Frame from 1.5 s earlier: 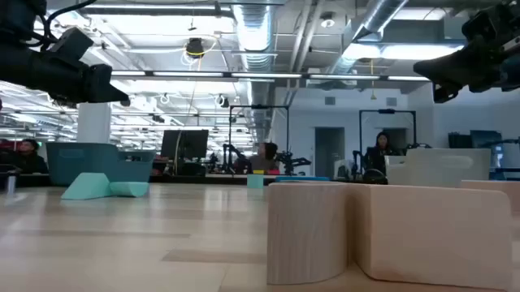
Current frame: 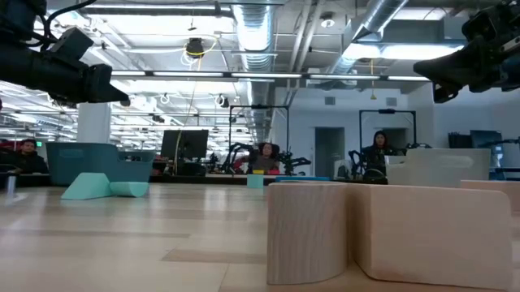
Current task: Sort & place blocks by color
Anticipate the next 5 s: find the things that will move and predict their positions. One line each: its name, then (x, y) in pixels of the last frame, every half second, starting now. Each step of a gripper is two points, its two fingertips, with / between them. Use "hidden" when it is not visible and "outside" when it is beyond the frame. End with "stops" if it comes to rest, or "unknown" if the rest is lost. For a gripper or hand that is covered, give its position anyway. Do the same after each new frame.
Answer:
robot's left gripper: (127, 98)/(127, 98) (127, 98)/(127, 98) (135, 79)/(135, 79) (146, 64)/(146, 64) (155, 68)/(155, 68) (155, 64)/(156, 64) (162, 69)/(163, 66) (160, 92)/(159, 87) (160, 107)/(161, 104) (165, 113)/(167, 110) (166, 123)/(168, 120)
robot's right gripper: (417, 72)/(414, 74) (417, 72)/(414, 74) (409, 72)/(408, 73) (415, 24)/(413, 27) (399, 105)/(399, 106) (378, 87)/(378, 89) (374, 84)/(375, 92) (415, 114)/(414, 120) (511, 156)/outside (513, 182)/outside outside

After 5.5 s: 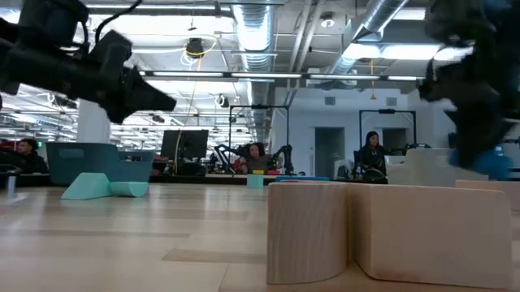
blue cylinder block: (481, 161) (407, 103) (333, 44) (305, 28) (307, 38) (276, 56) (193, 86) (144, 114) (131, 129) (123, 148) hidden
robot's left gripper: (176, 106)/(177, 102) (229, 62)/(228, 55) (303, 49)/(302, 33) (320, 24)/(315, 8) (320, 20)/(317, 10) (292, 84)/(295, 80) (185, 102)/(190, 102) (137, 127)/(143, 128) (118, 137)/(126, 139) (113, 140)/(124, 142) (133, 124)/(142, 126)
robot's right gripper: (461, 162)/(468, 162) (319, 58)/(319, 68) (294, 13)/(289, 26) outside/(289, 9) outside/(290, 7) (302, 33)/(305, 43) (303, 57)/(309, 66) (301, 62)/(308, 71) (301, 70)/(308, 77) (307, 64)/(313, 72) (324, 94)/(332, 103)

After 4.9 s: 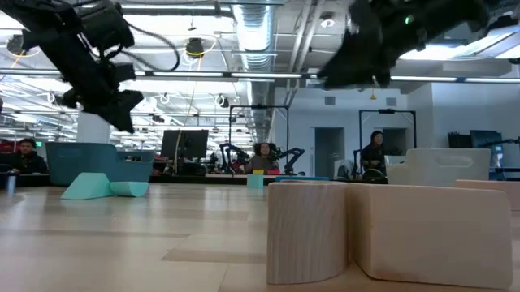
flat blue rectangular block: (302, 182) (302, 182) (302, 182) (302, 182) (297, 181) (270, 157) (257, 135) (253, 126) (242, 134) (193, 118) (138, 127)
robot's left gripper: (124, 129)/(134, 132) (181, 88)/(181, 83) (185, 82)/(182, 77) (199, 103)/(195, 100) (212, 122)/(207, 121) (238, 146)/(233, 145) (249, 130)/(236, 126) (258, 118)/(249, 109) (249, 133)/(246, 131) (181, 102)/(187, 103) (117, 126)/(125, 129)
robot's right gripper: (318, 80)/(326, 89) (329, 133)/(336, 143) (325, 174)/(335, 177) (313, 198)/(330, 194) (303, 198)/(311, 192) (275, 166)/(278, 166) (262, 146)/(266, 147) (259, 138)/(262, 140) (259, 143)/(262, 145) (305, 94)/(310, 100) (327, 117)/(333, 124)

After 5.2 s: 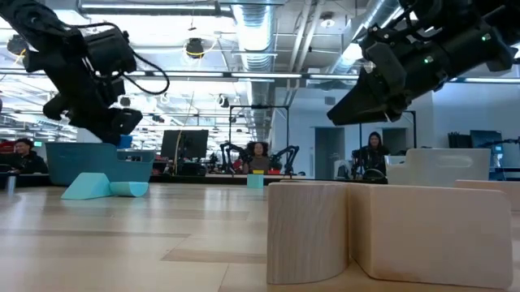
blue cube: hidden hidden hidden hidden hidden hidden (514, 180) (379, 122) (301, 62) (274, 43) (255, 33)
robot's left gripper: (108, 140)/(118, 143) (107, 142)/(120, 146) (176, 109)/(185, 107) (232, 86)/(234, 80) (250, 83)/(252, 78) (250, 83)/(252, 79) (252, 70)/(246, 65) (249, 53)/(240, 54) (252, 51)/(245, 50) (252, 48)/(244, 45) (269, 41)/(264, 32)
robot's right gripper: (328, 117)/(334, 123) (336, 131)/(343, 136) (354, 133)/(355, 134) (508, 130)/(497, 133) outside outside outside (375, 100)/(374, 101) (314, 49)/(313, 50) (275, 34)/(275, 34) (267, 30)/(267, 30)

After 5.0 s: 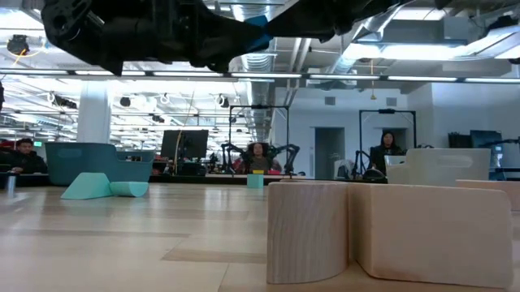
blue cube: (255, 33) (255, 47) (228, 70) hidden hidden hidden hidden hidden hidden hidden hidden
robot's left gripper: (269, 41)/(264, 32) (269, 56)/(269, 54) (235, 78)/(237, 76) (169, 111)/(173, 111) (128, 139)/(132, 140) (121, 158)/(128, 158) (163, 129)/(174, 129) (208, 94)/(215, 92) (217, 100)/(219, 97) (215, 135)/(218, 136) (219, 129)/(222, 130)
robot's right gripper: (267, 30)/(267, 30) (271, 41)/(273, 42) (299, 59)/(305, 59) (350, 72)/(355, 72) (363, 100)/(367, 99) (379, 115)/(384, 113) (371, 143)/(378, 148) (305, 143)/(314, 147) (324, 179)/(328, 180) (470, 149)/(477, 148) (489, 189)/(509, 186)

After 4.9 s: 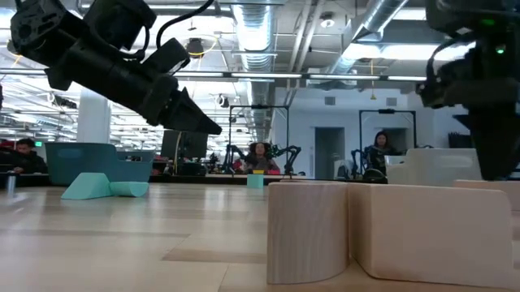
natural wood rectangular block: (490, 197) (479, 198) (390, 124) (300, 50) (249, 23) (234, 19) (230, 18) (232, 25) (214, 58) (188, 94) hidden
robot's left gripper: (218, 130)/(221, 132) (222, 124)/(225, 124) (231, 111)/(231, 108) (231, 104)/(226, 99) (224, 67)/(222, 64) (227, 43)/(223, 39) (241, 27)/(237, 17) (241, 26)/(239, 21) (229, 74)/(231, 72) (166, 92)/(168, 92) (103, 82)/(103, 79)
robot's right gripper: (489, 180)/(506, 176) (484, 202)/(492, 199) (406, 176)/(407, 176) (277, 30)/(281, 39) outside outside/(228, 4) outside/(228, 2) outside/(228, 3) (233, 12)/(243, 23) (251, 65)/(260, 72) (242, 91)/(250, 96)

